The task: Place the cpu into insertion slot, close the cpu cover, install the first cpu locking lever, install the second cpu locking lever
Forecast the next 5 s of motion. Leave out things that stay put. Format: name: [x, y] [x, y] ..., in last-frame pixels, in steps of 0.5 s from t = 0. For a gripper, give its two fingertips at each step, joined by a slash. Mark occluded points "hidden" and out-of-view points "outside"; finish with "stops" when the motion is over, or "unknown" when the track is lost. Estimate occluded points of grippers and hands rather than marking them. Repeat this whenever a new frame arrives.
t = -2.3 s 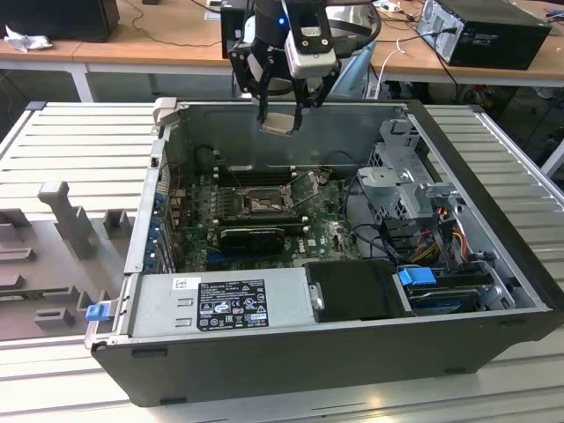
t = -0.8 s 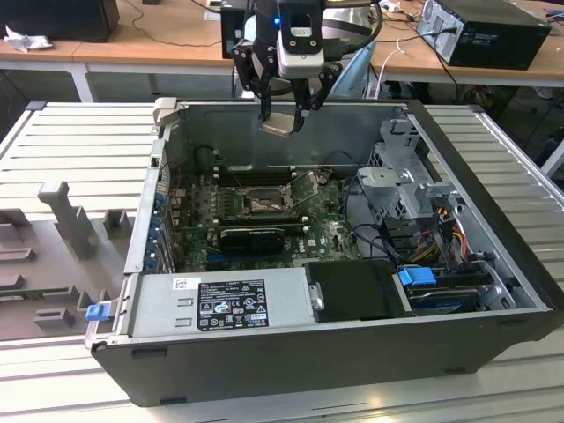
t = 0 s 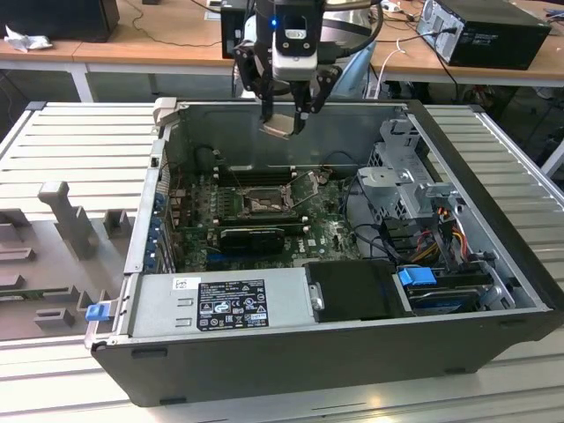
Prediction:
silver cpu: [279, 126] [280, 127] [280, 129] [282, 129] [282, 130] [283, 130] [284, 132] [284, 133] stops
gripper: [297, 133]/[269, 123] [297, 135]/[271, 123] [297, 137]/[272, 125] [297, 138]/[274, 125] [297, 139]/[274, 125] [297, 140]/[276, 125] [297, 141]/[278, 126] [296, 143]/[279, 127] [295, 146]/[282, 129] stops

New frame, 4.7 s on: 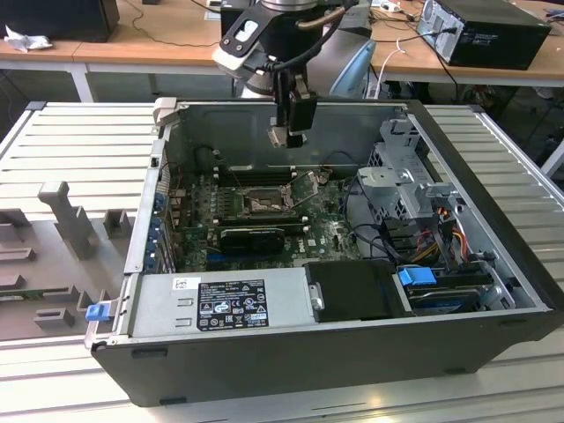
silver cpu: [286, 136] [288, 137] [288, 138] [289, 139] [289, 141] [288, 143] [287, 147] [285, 154] [283, 160] [282, 167] [280, 171]
gripper: [294, 148]/[285, 130] [292, 150]/[287, 132] [291, 151]/[289, 133] [290, 152]/[290, 133] [290, 153]/[289, 135] [291, 154]/[286, 136] [289, 160]/[285, 141] [288, 167]/[284, 148] [287, 171]/[283, 153] [287, 176]/[283, 158] [282, 183]/[279, 165]

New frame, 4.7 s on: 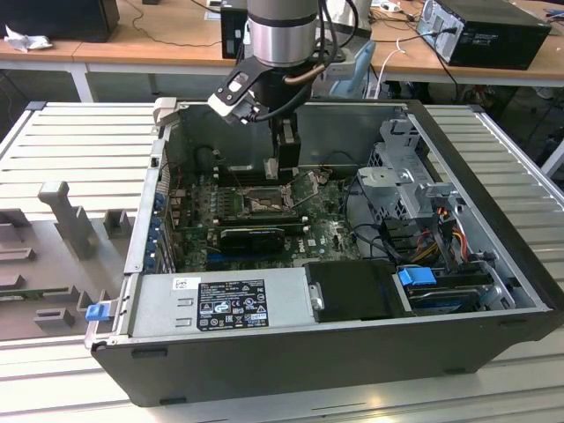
silver cpu: [281, 169] [280, 172] [279, 174] [278, 176] [276, 180] [274, 185] [272, 189] [270, 193] [269, 195] stops
gripper: [286, 179]/[282, 160] [281, 186]/[277, 167] [280, 188]/[276, 169] [280, 189]/[276, 170] [279, 193]/[276, 174] [278, 197]/[275, 179] [273, 203]/[270, 185] [271, 205]/[268, 187] [268, 209]/[266, 190] stops

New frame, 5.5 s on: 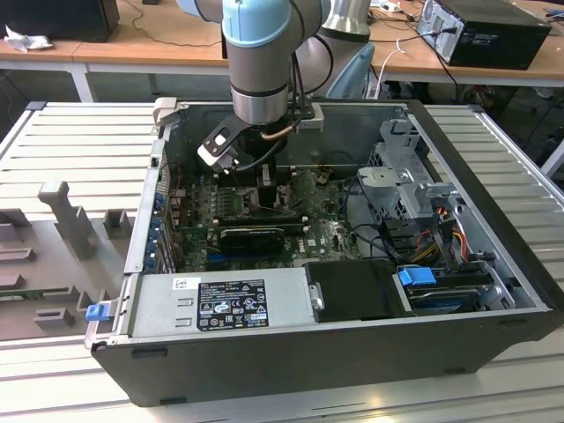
gripper: [267, 212]/[265, 194] [266, 213]/[264, 195] [266, 214]/[264, 194] [267, 213]/[264, 192] [267, 211]/[264, 191] [266, 205]/[265, 196] [266, 200]/[266, 199] [266, 197]/[266, 197] [266, 196]/[266, 196] [271, 196]/[271, 196] [273, 194]/[273, 194]

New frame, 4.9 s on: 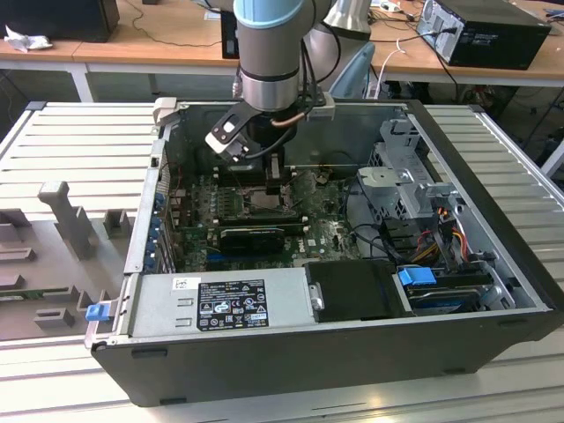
gripper: [273, 196]/[273, 195] [282, 194]/[282, 194] [283, 190]/[283, 189] [285, 183]/[285, 183] [303, 182]/[303, 182] [308, 180]/[308, 180] [321, 180]/[321, 179] [326, 183]/[326, 183] [324, 186]/[324, 185] [322, 185]/[322, 185] [318, 185]/[318, 185]

